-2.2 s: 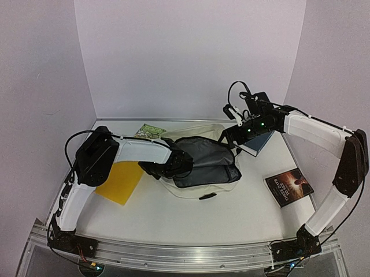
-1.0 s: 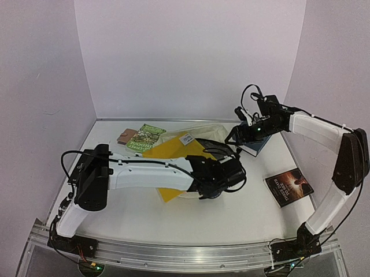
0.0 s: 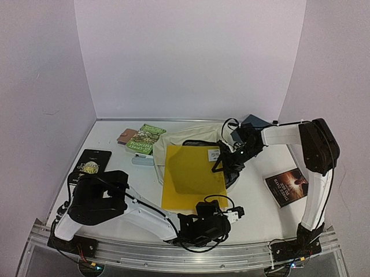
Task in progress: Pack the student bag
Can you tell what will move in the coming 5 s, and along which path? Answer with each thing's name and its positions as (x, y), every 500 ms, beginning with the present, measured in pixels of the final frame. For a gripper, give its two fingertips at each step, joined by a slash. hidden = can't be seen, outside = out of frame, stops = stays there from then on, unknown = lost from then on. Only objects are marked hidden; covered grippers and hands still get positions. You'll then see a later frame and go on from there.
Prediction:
yellow folder: (194, 177) (193, 170) (199, 123) (202, 96) (200, 100) (190, 107) (172, 119) (153, 137) (145, 162) (149, 172) (164, 183)
left gripper: (203, 202)/(205, 208) (201, 200)/(205, 211) (188, 177)/(197, 186) (195, 151)/(188, 166) (188, 139)/(182, 150) (181, 137)/(179, 141) (167, 140)/(165, 142) (146, 152)/(145, 155) (135, 173)/(135, 175) (135, 181)/(134, 184) (142, 191)/(142, 193)
right gripper: (212, 170)/(219, 173) (212, 161)/(214, 163) (221, 117)/(222, 119) (227, 94)/(227, 96) (226, 98)/(227, 100) (222, 103)/(224, 107) (215, 109)/(220, 117) (205, 144)/(213, 148) (198, 168)/(202, 170) (201, 162)/(204, 163) (195, 138)/(198, 140)

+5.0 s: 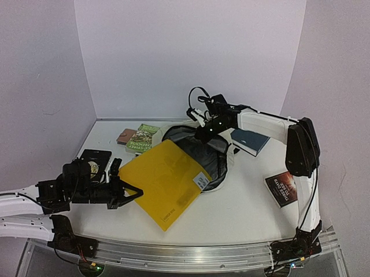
yellow folder: (165, 184) (185, 183) (174, 171) (174, 166) (178, 163) (181, 160) (184, 155) (176, 152) (181, 153) stops
left gripper: (143, 192)/(142, 194) (164, 192)/(164, 194) (157, 181)/(156, 183) (160, 177)/(159, 179) (165, 173)/(164, 175) (170, 169)/(169, 172) (173, 166)/(173, 168) (168, 162)/(167, 165) (175, 163)/(174, 166) stops
right gripper: (195, 137)/(197, 138) (194, 134)/(197, 135) (193, 133)/(196, 135) (192, 133)/(195, 135) (192, 134)/(194, 136) (191, 134)/(193, 136) (194, 127)/(196, 128) (193, 126)/(196, 127) (190, 129)/(192, 131) (188, 131)/(190, 132) (186, 132)/(188, 133)

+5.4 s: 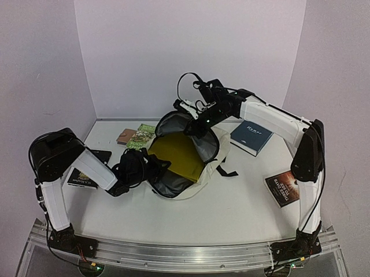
yellow folder: (178, 154) (174, 155) (176, 156) (175, 156) (175, 156) (175, 157) (176, 158) (175, 161) stops
cream backpack: (187, 155) (182, 155) (185, 156) (184, 156) (183, 156) (182, 156) (180, 156) (181, 159) stops
left gripper: (171, 163)/(170, 165) (164, 161)/(163, 163) (167, 162)/(166, 165) (156, 150)/(150, 158) (151, 145)/(146, 153) (148, 143)/(145, 148) (146, 141)/(144, 144) (142, 155)/(136, 161) (174, 163)/(162, 170) (195, 188)/(189, 196) (194, 191)/(191, 196)
right gripper: (184, 133)/(186, 134) (182, 132)/(184, 134) (179, 134)/(182, 136) (180, 133)/(182, 135) (180, 134)/(183, 136) (181, 136)/(183, 138) (182, 138)/(184, 140) (179, 141)/(185, 144) (189, 144)/(198, 148) (200, 147)/(208, 150) (205, 148)/(213, 149)

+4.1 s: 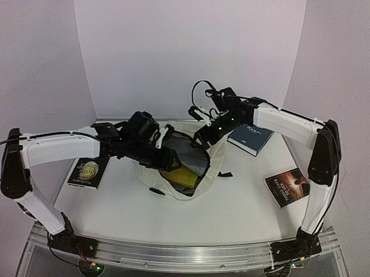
blue Humor book: (253, 135) (253, 135) (253, 135) (253, 135) (253, 135) (253, 135) (253, 135) (254, 134) (254, 133) (253, 130) (250, 111)
left gripper: (182, 164)/(169, 171) (198, 194)/(194, 203) (193, 185)/(190, 190) (187, 161)/(184, 165) (187, 160)/(175, 166) (172, 134)/(155, 144) (159, 113)/(137, 126) (151, 109)/(128, 123) (143, 106)/(120, 120) (145, 104)/(122, 117) (151, 99)/(128, 110)
right gripper: (191, 145)/(201, 149) (202, 148)/(210, 150) (206, 146)/(214, 148) (210, 140)/(218, 143) (215, 139)/(223, 141) (228, 136)/(236, 142) (238, 135)/(245, 143) (236, 140)/(243, 148) (234, 145)/(240, 154) (237, 142)/(241, 149) (246, 108)/(249, 113)

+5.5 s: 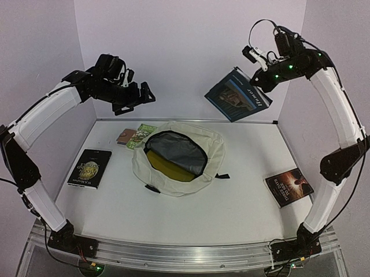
yellow folder: (174, 161) (174, 161) (174, 161) (174, 161) (174, 161) (174, 161) (174, 161) (174, 161) (175, 162) (185, 163) (193, 165)
cream backpack: (179, 158) (179, 158) (179, 158) (179, 158) (179, 158) (179, 158) (179, 158) (179, 158) (180, 159) (193, 160) (200, 160)
blue Humor book: (238, 95) (204, 97) (192, 94) (184, 95) (182, 96) (168, 106) (142, 126) (128, 143) (128, 154) (133, 164) (148, 167)
left gripper: (156, 100)/(134, 110) (159, 115)/(145, 124) (157, 109)/(146, 120) (154, 102)/(151, 104) (147, 100)/(145, 103) (135, 108)/(134, 111) (117, 128)/(115, 131) (106, 143)/(105, 146) (106, 151)/(104, 155) (112, 160)/(110, 164) (125, 163)/(124, 167)
right gripper: (250, 82)/(253, 85) (234, 79)/(235, 82) (230, 73)/(231, 75) (227, 71)/(228, 74) (226, 73)/(230, 83) (217, 88)/(223, 100) (201, 121)/(208, 126) (191, 140)/(199, 142) (190, 145)/(195, 147) (203, 148)/(206, 149) (206, 128)/(208, 130)

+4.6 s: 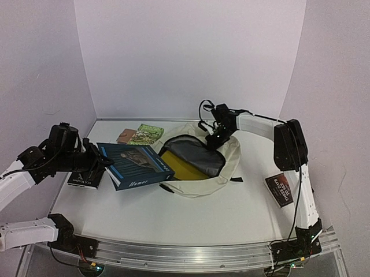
yellow folder: (187, 163) (194, 165) (201, 167) (201, 167) (201, 167) (201, 167) (201, 165) (197, 163) (185, 167) (178, 165) (190, 168)
cream backpack: (196, 160) (201, 160) (206, 161) (206, 161) (206, 161) (206, 161) (206, 159) (203, 154) (192, 156) (189, 158) (199, 160)
blue Humor book: (135, 166) (150, 167) (164, 168) (169, 164) (163, 166) (159, 169) (163, 170) (169, 165) (175, 155) (183, 153) (194, 158)
left gripper: (114, 162)/(112, 165) (127, 163)/(125, 167) (140, 165)/(139, 168) (146, 161)/(144, 164) (140, 162)/(138, 166) (136, 165)/(134, 168) (140, 166)/(138, 169) (147, 162)/(146, 166) (157, 154)/(155, 157) (168, 150)/(166, 154) (183, 156)/(180, 160)
right gripper: (207, 148)/(209, 149) (206, 125)/(207, 127) (205, 103)/(205, 105) (199, 105)/(206, 108) (208, 130)/(214, 132) (213, 147)/(218, 149) (207, 132)/(209, 134) (194, 107)/(196, 109) (184, 106)/(186, 108) (202, 109)/(203, 112) (203, 114)/(204, 117)

